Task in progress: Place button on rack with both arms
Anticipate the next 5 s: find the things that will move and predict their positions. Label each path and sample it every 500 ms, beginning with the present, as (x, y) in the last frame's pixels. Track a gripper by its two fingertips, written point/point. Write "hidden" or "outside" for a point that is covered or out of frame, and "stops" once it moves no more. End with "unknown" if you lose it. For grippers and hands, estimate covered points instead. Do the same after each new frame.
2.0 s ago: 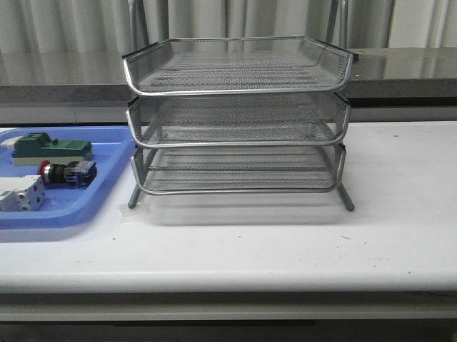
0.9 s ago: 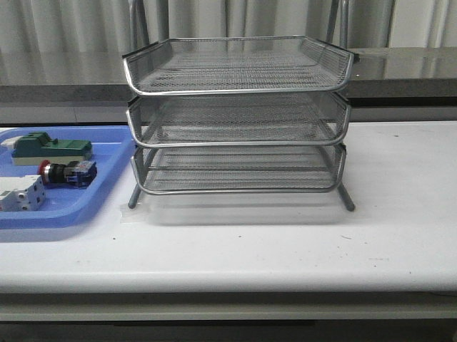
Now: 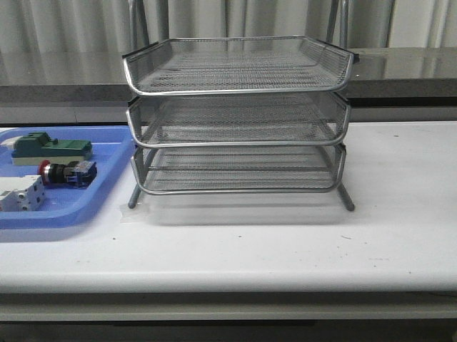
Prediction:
silver mesh tray: (239, 120) (239, 120) (239, 120) (239, 120) (238, 121) (238, 126) (239, 141) (241, 155) (241, 161) stops
robot's right gripper: outside (455, 103)/outside (377, 89)/(401, 119) (338, 120)/(357, 146) (319, 133)/(334, 155) (320, 143)/(325, 150) (347, 184)/(354, 193) (369, 203)/(377, 213) (379, 166)/(408, 200) outside outside

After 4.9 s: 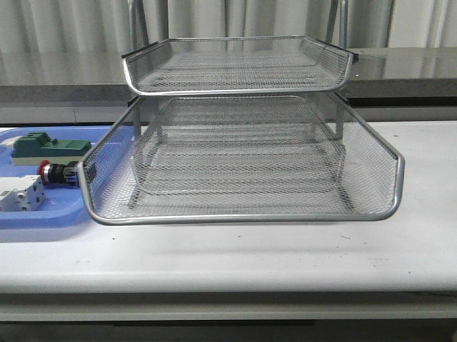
robot's left gripper: outside outside outside outside outside outside outside (7, 62)/(12, 65) (13, 89)/(33, 102) (29, 78)/(47, 94) (61, 125)/(71, 140)

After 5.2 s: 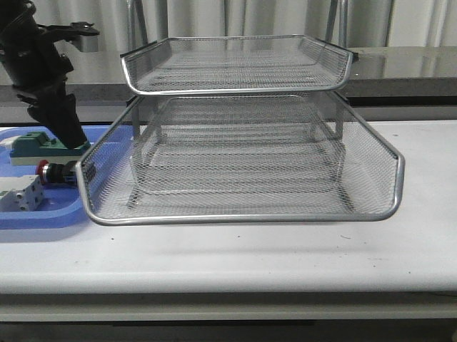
red push button switch: (67, 173) (67, 173) (67, 173) (66, 165) (61, 126) (39, 60) (59, 56) (163, 95) (226, 139) (231, 160) (233, 160)
robot's left gripper: (69, 130)/(76, 144) (68, 149)/(70, 165) (72, 176)/(74, 192) (73, 179)/(75, 189) (73, 132)/(77, 139) (43, 51)/(50, 59) (61, 31)/(65, 38) (225, 80)/(230, 91) (240, 137)/(247, 152) (239, 137)/(248, 157) (179, 34)/(192, 42)

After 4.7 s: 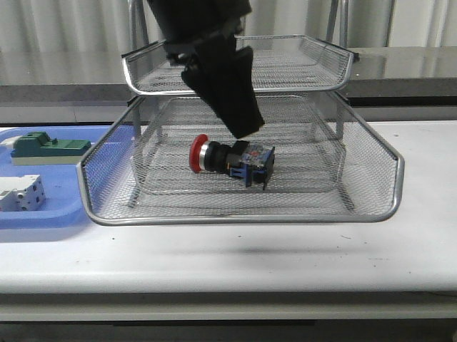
robot's left gripper: (243, 107)/(255, 125) outside outside outside outside outside outside outside stops
robot's right gripper: outside outside outside outside outside outside outside outside outside (406, 116)/(406, 116) (278, 242)/(278, 242)

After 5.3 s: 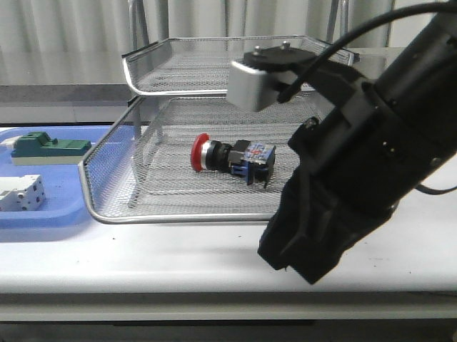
red push button switch: (233, 159) (233, 130) (233, 123) (233, 120) stops
silver mesh tray: (241, 160) (238, 135) (238, 128) (238, 125) stops
robot's right gripper: (268, 256)/(268, 256) (267, 209)/(267, 209) (272, 184)/(272, 184) (304, 124)/(304, 124) (452, 18)/(452, 18) outside outside outside outside outside outside

